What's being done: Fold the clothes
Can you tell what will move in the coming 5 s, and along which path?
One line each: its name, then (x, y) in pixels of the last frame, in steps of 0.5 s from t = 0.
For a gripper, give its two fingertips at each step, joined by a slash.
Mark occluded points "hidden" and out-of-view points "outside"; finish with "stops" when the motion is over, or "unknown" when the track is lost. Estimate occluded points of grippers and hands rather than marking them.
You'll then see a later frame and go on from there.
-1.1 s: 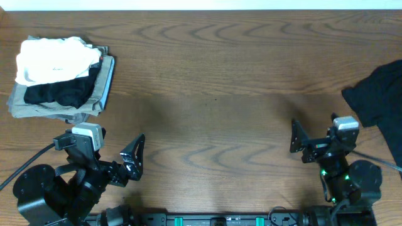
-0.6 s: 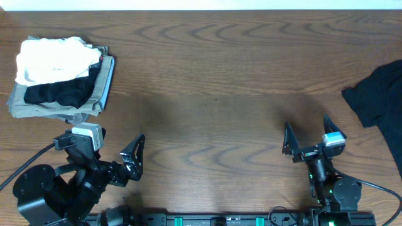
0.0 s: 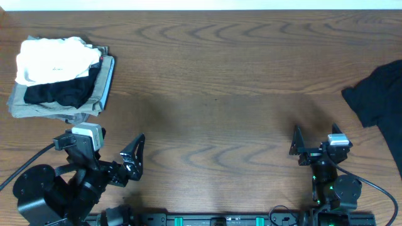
robot's left gripper: (108, 131)/(144, 139) (108, 131)/(144, 139) (108, 131)/(144, 139) (108, 131)/(144, 139) (111, 134)/(145, 137) (114, 124)/(145, 124) (105, 129)/(134, 124) stops

